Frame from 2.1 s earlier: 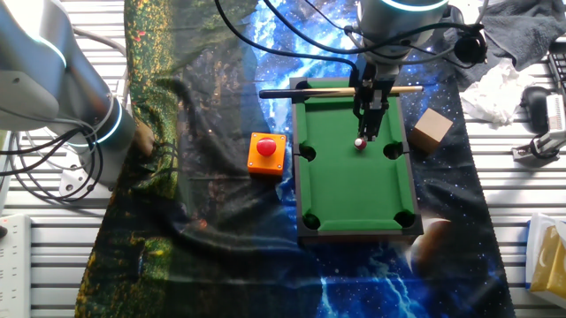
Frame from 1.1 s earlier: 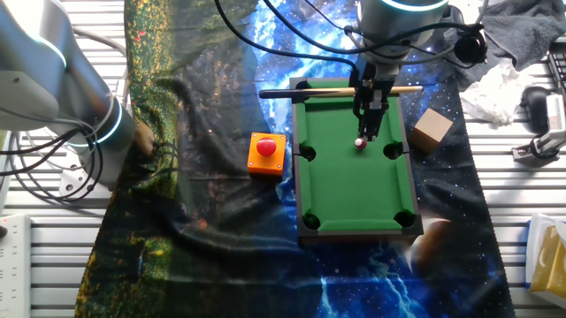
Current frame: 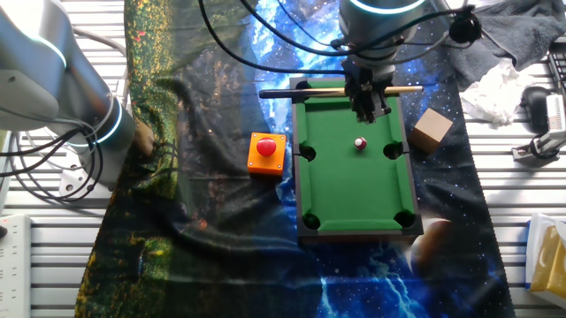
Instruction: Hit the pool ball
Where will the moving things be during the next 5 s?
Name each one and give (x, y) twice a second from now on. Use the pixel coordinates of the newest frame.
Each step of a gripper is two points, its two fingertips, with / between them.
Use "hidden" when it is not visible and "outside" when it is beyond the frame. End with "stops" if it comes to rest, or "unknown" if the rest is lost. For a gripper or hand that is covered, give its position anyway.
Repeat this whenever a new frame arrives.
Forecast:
gripper: (355, 107)/(362, 121) (359, 113)/(359, 113) (358, 112)/(358, 112) (357, 111)/(357, 111) (355, 106)/(358, 113) (353, 91)/(363, 114) (354, 92)/(362, 118) (353, 91)/(361, 118) (353, 92)/(362, 118) (354, 94)/(362, 117) (352, 98)/(362, 114)

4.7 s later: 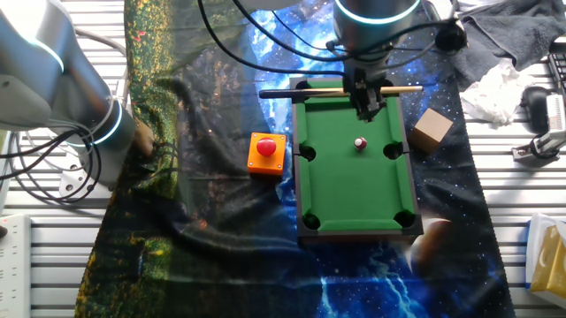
gripper: (354, 97)/(361, 115) (352, 99)/(363, 114) (351, 100)/(363, 113) (349, 96)/(365, 115) (338, 89)/(352, 112) (333, 67)/(343, 90) (335, 59)/(343, 82) (335, 68)/(341, 87) (333, 76)/(338, 91) (333, 80)/(337, 95) (330, 86)/(335, 101)

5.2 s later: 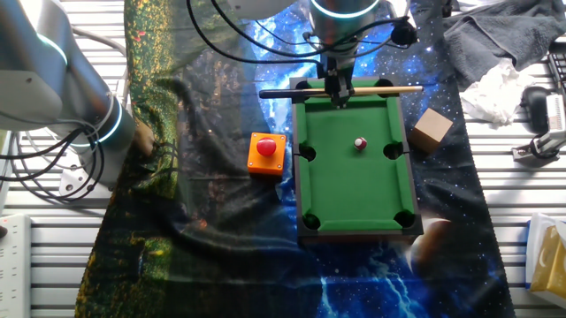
wooden pool cue with black handle: (341, 91) (341, 91) (341, 93) (338, 97) (334, 102) (327, 108) (316, 118) (312, 119) stops
gripper: (330, 88)/(335, 103) (329, 88)/(334, 103) (331, 94)/(333, 99) (330, 98)/(333, 104) (328, 102)/(331, 107) (321, 109)/(324, 115) (306, 118)/(310, 124) stops

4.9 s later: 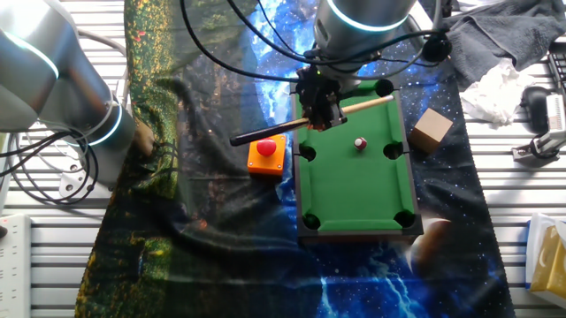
wooden pool cue with black handle: (311, 120) (312, 120) (311, 121) (306, 124) (298, 133) (288, 155) (291, 176) (299, 190) (303, 204) (305, 207) (312, 203)
gripper: (307, 118)/(310, 125) (306, 118)/(309, 125) (307, 118)/(309, 125) (300, 122)/(303, 128) (292, 132)/(297, 137) (281, 159)/(287, 164) (281, 186)/(287, 191) (285, 201)/(291, 206) (287, 215)/(293, 220) (293, 217)/(299, 222) (298, 210)/(304, 216)

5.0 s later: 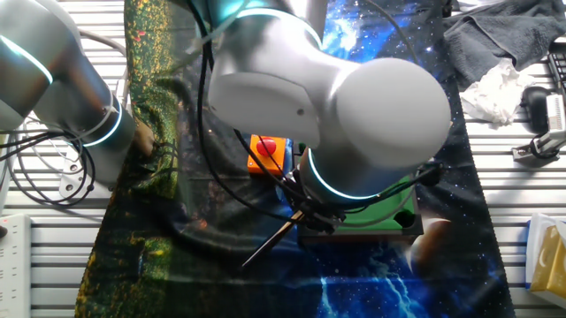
wooden pool cue with black handle: (312, 203) (307, 202) (305, 193) (307, 189) (307, 184) (305, 179) (305, 170) (312, 151) (319, 132) (327, 117) (336, 104)
gripper: (298, 210)/(303, 215) (293, 209)/(298, 214) (296, 193)/(301, 198) (295, 190)/(300, 195) (292, 190)/(296, 196) (293, 180)/(296, 187) (298, 162)/(301, 169) (307, 141)/(309, 148) (314, 122)/(315, 129) (332, 105)/(334, 112) (333, 94)/(334, 101)

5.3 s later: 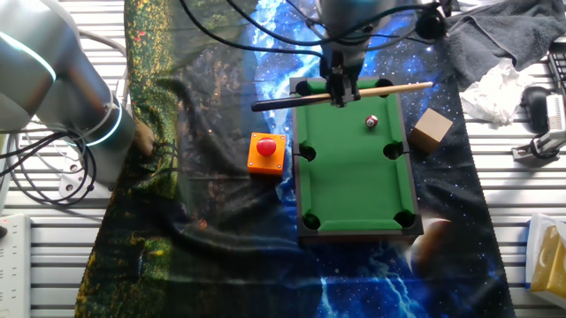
gripper: (332, 94)/(334, 101) (332, 94)/(334, 101) (333, 95)/(336, 101) (333, 95)/(337, 101) (332, 94)/(336, 99) (328, 83)/(331, 88) (326, 86)/(329, 92) (327, 91)/(330, 96) (327, 94)/(330, 99) stops

